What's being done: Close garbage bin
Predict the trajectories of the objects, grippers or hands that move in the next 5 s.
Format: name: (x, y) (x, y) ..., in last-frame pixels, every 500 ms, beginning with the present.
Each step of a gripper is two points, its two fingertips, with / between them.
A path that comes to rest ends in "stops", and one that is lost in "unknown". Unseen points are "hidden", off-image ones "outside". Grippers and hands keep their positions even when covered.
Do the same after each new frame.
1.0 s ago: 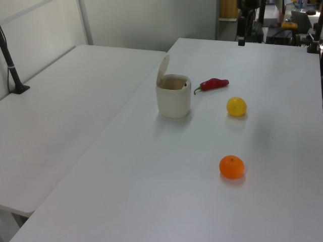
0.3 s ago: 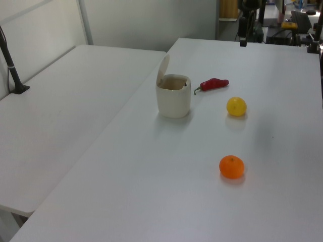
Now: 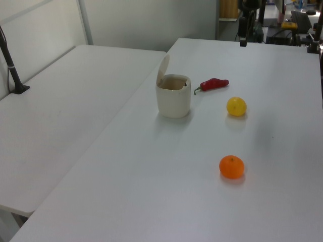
white garbage bin lid: (163, 70) (163, 70) (163, 70) (163, 70) (163, 70) (163, 70) (163, 70) (166, 72) (172, 80) (173, 82) (173, 83)
gripper: (250, 36)/(243, 46) (248, 40)/(244, 47) (246, 45)/(246, 45) (224, 47)/(224, 47) (182, 42)/(182, 42) (160, 45)/(160, 45) (155, 54)/(155, 54) (163, 64)/(163, 64) (179, 78)/(179, 78) (181, 83)/(181, 83) (181, 83)/(181, 83)

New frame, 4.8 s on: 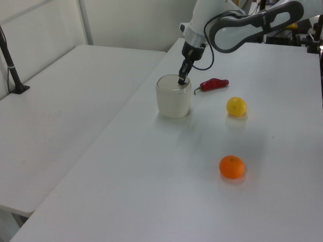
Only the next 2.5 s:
gripper: (181, 83)/(181, 83) (181, 82)/(181, 82) (195, 68)/(195, 68) (228, 52)/(228, 53) (247, 41)/(245, 44) (250, 35)/(243, 45)

